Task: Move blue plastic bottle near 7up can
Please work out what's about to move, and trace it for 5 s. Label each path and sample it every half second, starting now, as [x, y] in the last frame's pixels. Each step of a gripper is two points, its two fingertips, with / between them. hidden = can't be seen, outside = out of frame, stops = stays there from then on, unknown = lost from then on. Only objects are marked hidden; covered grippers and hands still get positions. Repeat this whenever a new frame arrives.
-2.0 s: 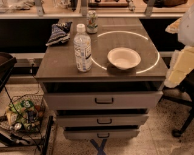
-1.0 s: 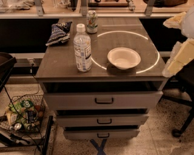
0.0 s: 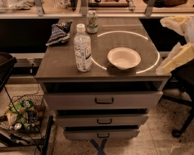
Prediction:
clear plastic bottle with blue label: [82, 49] [82, 49] [82, 49] [82, 49] [82, 49] [82, 49] [82, 49] [81, 50] [80, 51] [79, 51] [78, 51]
robot gripper: [158, 72]/[161, 21] [147, 73]/[152, 25] [125, 71]/[132, 29] [107, 69]/[116, 30] [97, 67]/[105, 31] [89, 66]/[99, 33] [84, 64]/[93, 34] [78, 58]/[87, 35] [72, 51]/[80, 36] [71, 50]/[79, 37] [70, 50]/[78, 37]

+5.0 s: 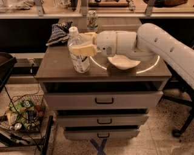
clear plastic bottle with blue label: [78, 51] [77, 45] [75, 26] [85, 11] [93, 5] [99, 4] [106, 2] [110, 3] [113, 4] [112, 5] [111, 7]
robot gripper: [70, 50]/[78, 37] [69, 43]/[77, 30] [65, 21]/[75, 8] outside outside outside outside outside outside outside outside

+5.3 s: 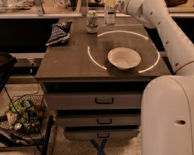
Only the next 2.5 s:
clear plastic bottle with blue label: [110, 9] [109, 15] [107, 19] [107, 19] stops
robot gripper: [104, 1]/[109, 0] [102, 8]/[108, 6] [101, 12]/[106, 9] [100, 12]/[106, 9] [98, 13]/[106, 8] [95, 14]/[107, 8]

